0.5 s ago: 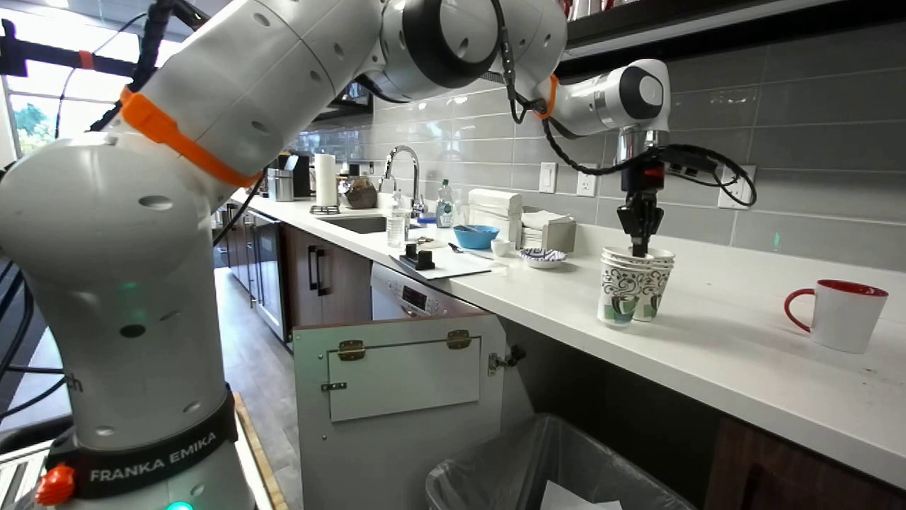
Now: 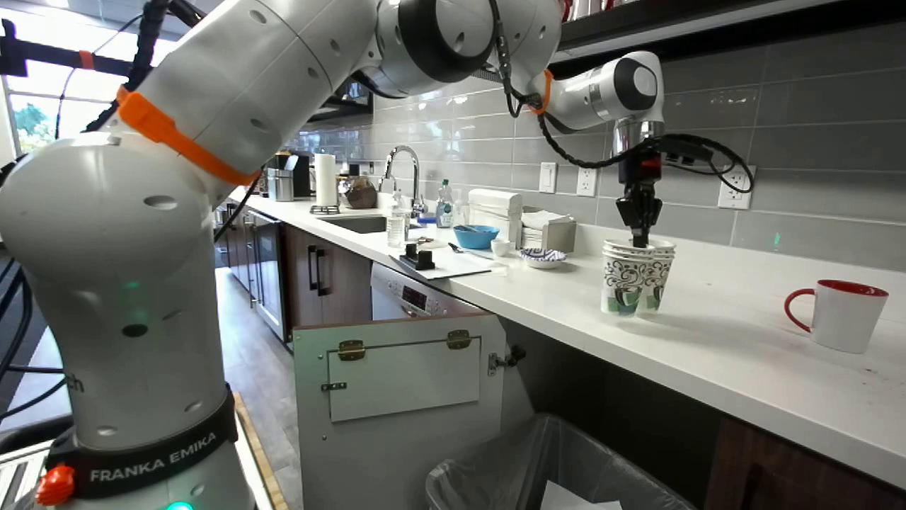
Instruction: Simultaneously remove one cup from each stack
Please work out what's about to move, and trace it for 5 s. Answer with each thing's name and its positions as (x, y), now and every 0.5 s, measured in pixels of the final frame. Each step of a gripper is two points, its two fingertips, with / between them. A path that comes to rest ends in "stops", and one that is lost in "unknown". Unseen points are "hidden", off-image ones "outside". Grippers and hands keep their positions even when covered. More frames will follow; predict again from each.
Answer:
patterned paper cup: (624, 275) (627, 273) (630, 271) (636, 242) (644, 214) (678, 207) (712, 200) (740, 240) (742, 281) (742, 305) (749, 317)
patterned paper cup: (651, 272) (652, 269) (654, 265) (659, 237) (670, 207) (706, 198) (742, 190) (765, 233) (766, 274) (766, 300) (770, 310)
gripper: (643, 248)/(642, 248) (643, 247)/(642, 247) (647, 241)/(646, 241) (651, 212)/(650, 212) (657, 183)/(655, 183) (670, 162)/(669, 162) (727, 161)/(726, 162) (758, 201)/(757, 202) (758, 248)/(758, 248) (761, 272)/(760, 273) (766, 285)/(766, 285)

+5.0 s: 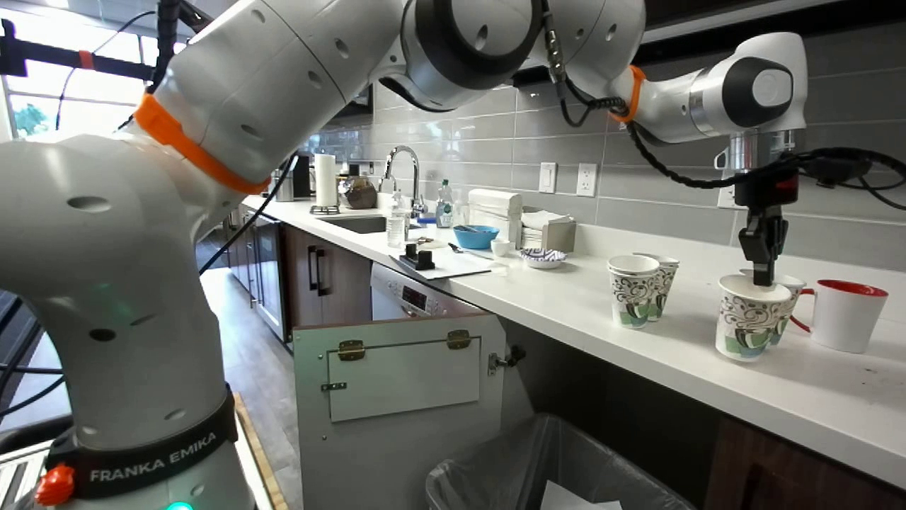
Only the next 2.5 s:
gripper: (766, 285)/(766, 285) (770, 286)/(763, 291) (774, 266)/(757, 278) (758, 241)/(726, 249) (721, 184)/(672, 189) (706, 162)/(650, 169)

